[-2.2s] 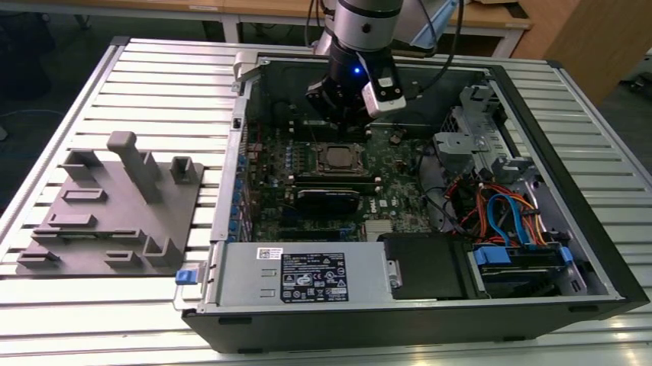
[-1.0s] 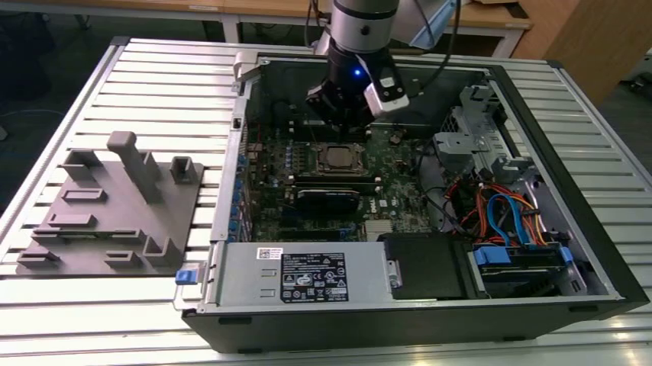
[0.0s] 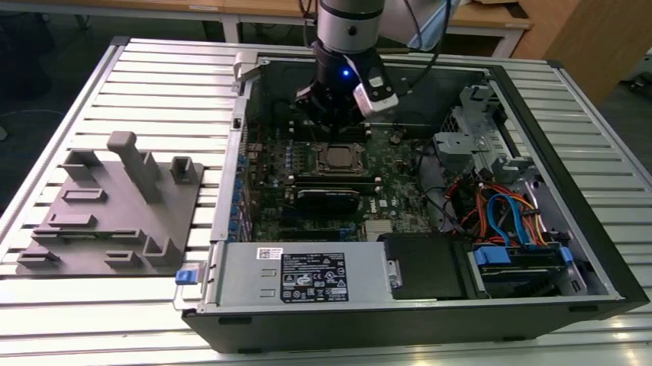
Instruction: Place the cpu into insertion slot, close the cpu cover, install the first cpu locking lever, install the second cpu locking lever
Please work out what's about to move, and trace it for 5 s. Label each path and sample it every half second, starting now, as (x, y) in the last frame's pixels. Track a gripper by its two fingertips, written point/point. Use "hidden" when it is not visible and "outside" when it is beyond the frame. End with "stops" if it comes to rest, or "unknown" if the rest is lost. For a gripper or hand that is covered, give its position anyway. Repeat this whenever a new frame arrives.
gripper: (332, 149)/(332, 148) (327, 149)/(327, 149) (319, 149)/(319, 149) (315, 149)/(315, 149) (313, 149)/(312, 149) (305, 149)/(305, 149) stops

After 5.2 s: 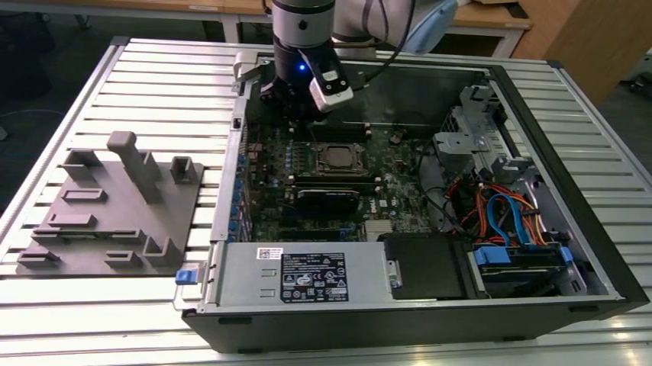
metal cpu locking lever: (310, 133) (310, 133) (310, 133) (311, 133) (312, 132) (313, 132) (314, 131) (315, 131) (317, 130) (324, 132) (331, 134)
gripper: (301, 145)/(301, 145) (300, 140)/(300, 140) (299, 136)/(299, 136) (299, 135)/(299, 135) (300, 134)/(299, 133) (301, 133)/(301, 133) (305, 133)/(304, 133) (308, 133)/(307, 133) (311, 133)/(310, 133) (314, 133)/(313, 133) (317, 133)/(317, 133)

